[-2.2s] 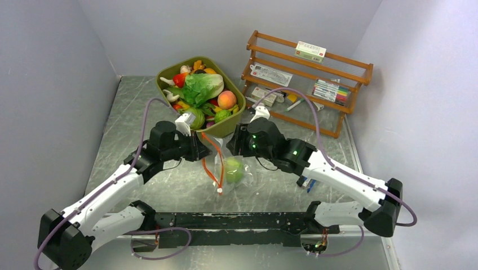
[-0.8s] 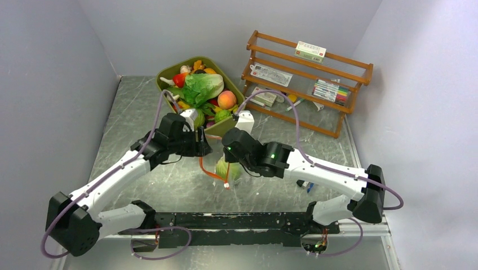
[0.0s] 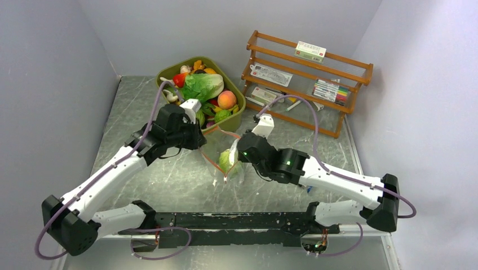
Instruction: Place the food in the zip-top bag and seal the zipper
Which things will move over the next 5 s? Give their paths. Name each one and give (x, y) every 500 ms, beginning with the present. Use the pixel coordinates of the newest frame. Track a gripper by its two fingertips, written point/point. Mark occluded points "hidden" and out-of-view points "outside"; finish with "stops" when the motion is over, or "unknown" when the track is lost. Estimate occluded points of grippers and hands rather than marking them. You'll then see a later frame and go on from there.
clear zip-top bag with orange zipper: (224, 157) (235, 154) (237, 158) (237, 157) (234, 159) (235, 159) (234, 160) (235, 159) (236, 159) (235, 159) (231, 161)
round pale green cabbage: (230, 162) (243, 163) (246, 167) (246, 167) (241, 166) (243, 167) (241, 166) stops
orange peach: (227, 100) (227, 100) (227, 100) (227, 100) (227, 100) (227, 100) (227, 99) (227, 95) (227, 90) (220, 103) (219, 132)
robot's left gripper: (205, 141)/(206, 141) (220, 136)/(221, 137) (217, 137)/(224, 139) (197, 109)/(218, 116) (210, 94)/(227, 98) (217, 98)/(234, 102) (219, 98)/(235, 102) (220, 98)/(235, 101) (219, 88)/(234, 92) (211, 101)/(225, 105) (211, 129)/(219, 135)

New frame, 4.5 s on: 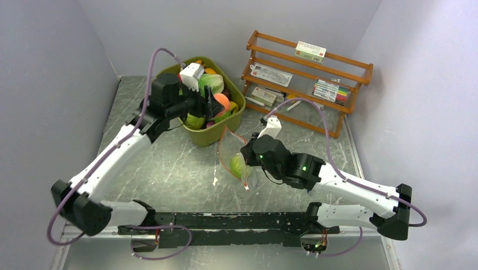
clear zip-top bag with orange zipper: (235, 159) (231, 161) (229, 162) (227, 162) (226, 161) (226, 161) (229, 162) (233, 162) (239, 161) stops
round pale green cabbage: (240, 166) (238, 167) (235, 168) (236, 168) (237, 168) (237, 168) (239, 167) (243, 166) (249, 165) stops
orange peach: (219, 104) (219, 135) (218, 145) (218, 149) (220, 161) (222, 175) (229, 177) (234, 178) (238, 177) (241, 176) (242, 177)
robot's left gripper: (210, 103)/(224, 108) (211, 132)/(219, 138) (211, 143)/(218, 148) (210, 144)/(218, 149) (209, 145)/(218, 151) (208, 142)/(218, 148) (190, 132)/(205, 138) (182, 111)/(204, 116) (194, 80)/(215, 91) (198, 75)/(216, 89) (194, 79)/(211, 91)
robot's right gripper: (242, 149)/(243, 149) (240, 146)/(240, 146) (238, 147)/(239, 147) (237, 146)/(238, 146) (236, 146)/(237, 146) (236, 146)/(237, 146) (239, 146)/(239, 146) (246, 145)/(247, 145) (251, 145)/(252, 145) (254, 144)/(255, 144) (255, 145)/(256, 145)

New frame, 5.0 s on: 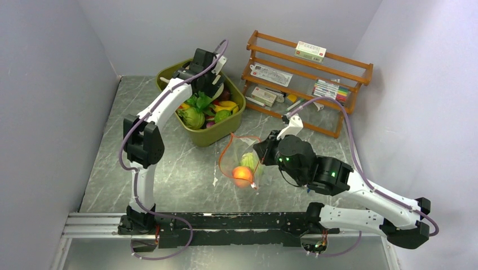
clear zip-top bag with orange zipper: (242, 161) (242, 161) (241, 162) (239, 163) (236, 162) (236, 162) (236, 161) (232, 158) (229, 158) (225, 154) (223, 150)
round pale green cabbage: (252, 165) (252, 165) (251, 166) (250, 166) (246, 167) (245, 167) (245, 165) (240, 162) (236, 162) (233, 159) (230, 155)
orange peach: (242, 177) (243, 177) (242, 178) (241, 178) (236, 178) (234, 177) (234, 175) (234, 172) (229, 171) (219, 168) (215, 162)
leafy green lettuce head: (204, 93) (201, 90) (199, 88) (199, 93) (200, 113) (203, 129) (203, 149) (203, 163) (204, 159) (203, 147) (202, 141)
robot's left gripper: (195, 79)/(211, 91) (197, 84)/(203, 87) (193, 83)/(200, 86) (193, 89)/(201, 92) (192, 108)/(198, 110) (195, 121)/(201, 124) (195, 140)/(199, 144) (200, 151)/(204, 154) (203, 147)/(205, 148) (204, 136)/(206, 137) (204, 127)/(206, 127)
robot's right gripper: (255, 145)/(256, 145) (255, 145)/(256, 145) (254, 147)/(255, 147) (252, 147)/(253, 147) (248, 147)/(249, 147) (246, 147)/(247, 147) (246, 144)/(247, 144) (238, 137)/(238, 137) (232, 143)/(232, 143) (224, 139)/(225, 139) (219, 133)/(220, 133)

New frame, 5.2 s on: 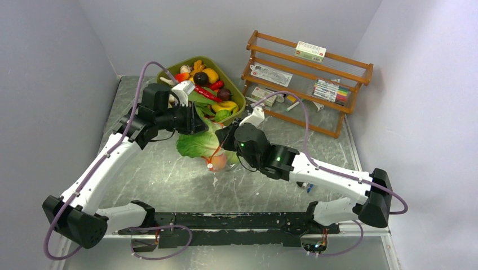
clear zip-top bag with orange zipper: (223, 149) (226, 154) (226, 158) (225, 157) (223, 158) (224, 160) (227, 162) (227, 163) (228, 164) (231, 163) (232, 160)
round pale green cabbage: (231, 154) (233, 158) (233, 159) (232, 157) (231, 158) (233, 163) (240, 166) (238, 163) (234, 160) (236, 159) hidden
orange peach: (217, 161) (224, 168) (227, 172) (225, 170) (221, 171) (218, 175) (220, 175) (226, 176) (233, 176) (238, 175) (239, 173)
leafy green lettuce head: (203, 139) (208, 151) (210, 158) (209, 156) (205, 156) (202, 156) (203, 153) (211, 159) (220, 166) (224, 166) (223, 163)
robot's left gripper: (206, 128)/(208, 128) (207, 126)/(216, 129) (181, 118)/(196, 124) (194, 154)/(198, 157) (203, 157)/(206, 158) (207, 151)/(210, 152) (213, 152)/(217, 153) (192, 135)/(205, 139) (183, 158)/(192, 158) (202, 177)/(208, 176) (207, 176)/(212, 175)
robot's right gripper: (217, 131)/(217, 132) (216, 133)/(217, 133) (222, 136)/(222, 136) (221, 134)/(221, 134) (218, 136)/(219, 136) (206, 145)/(207, 145) (207, 145)/(207, 145) (220, 135)/(221, 135) (233, 147)/(234, 147) (236, 144)/(236, 145) (231, 140)/(232, 141)

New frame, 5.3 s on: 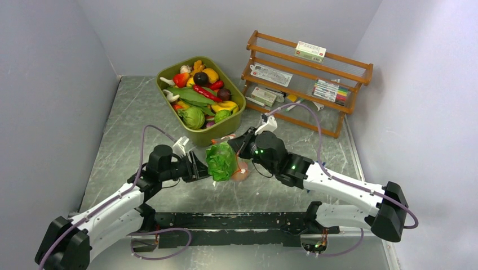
clear zip-top bag with orange zipper: (232, 159) (232, 158) (228, 158) (222, 158) (226, 155) (228, 168) (229, 170) (229, 171) (229, 170) (225, 175) (219, 180)
round pale green cabbage: hidden (232, 152) (233, 148) (234, 142) (231, 138) (226, 160) (237, 164) (244, 167) (249, 171) (243, 182) (232, 195)
orange peach: (240, 172) (241, 169) (227, 170) (208, 171) (216, 170) (235, 184) (240, 183) (239, 183) (234, 185) (222, 188) (207, 191)
leafy green lettuce head: (222, 161) (222, 161) (226, 161) (230, 162) (228, 158) (226, 172) (223, 172) (220, 170) (217, 166) (214, 165) (211, 166)
robot's left gripper: (209, 175)/(214, 173) (216, 170)/(219, 169) (215, 157)/(216, 157) (220, 152)/(220, 152) (218, 145)/(219, 145) (216, 146)/(217, 146) (200, 151)/(209, 153) (200, 159)/(211, 162) (199, 155)/(208, 157) (204, 150)/(214, 153) (210, 146)/(218, 151)
robot's right gripper: (229, 141)/(230, 141) (225, 143)/(226, 143) (229, 139)/(229, 139) (239, 153)/(240, 153) (238, 146)/(239, 146) (229, 147)/(230, 147) (233, 156)/(234, 157) (228, 145)/(228, 145) (223, 146)/(224, 146) (219, 150)/(219, 150) (216, 157)/(216, 156)

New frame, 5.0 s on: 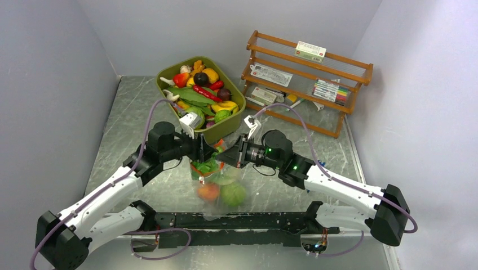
clear zip-top bag with orange zipper: (220, 180) (220, 174) (221, 170) (221, 171) (220, 172) (222, 171) (223, 170) (219, 167) (216, 164) (215, 159) (217, 155)
round pale green cabbage: (234, 195) (228, 173) (231, 165) (235, 168) (235, 170) (239, 169) (240, 171) (225, 168) (214, 164) (206, 159) (203, 154)
orange peach: (208, 192) (224, 183) (231, 180) (228, 183) (225, 188) (227, 186) (226, 186) (219, 184) (212, 180) (208, 175) (208, 172)
robot's left gripper: (210, 146)/(218, 151) (190, 137)/(200, 143) (195, 165)/(202, 167) (192, 161)/(200, 163) (191, 155)/(200, 157) (197, 155)/(206, 158) (204, 153)/(211, 155) (216, 145)/(217, 146) (214, 143)/(215, 144) (213, 139)/(214, 139) (210, 139)/(211, 139)
robot's right gripper: (216, 156)/(216, 156) (225, 154)/(225, 153) (224, 153)/(225, 153) (224, 153)/(225, 153) (223, 153)/(224, 152) (223, 154)/(223, 153) (217, 155)/(218, 155) (218, 150)/(219, 150) (219, 142)/(220, 142) (222, 143)/(223, 143) (220, 138)/(221, 138)

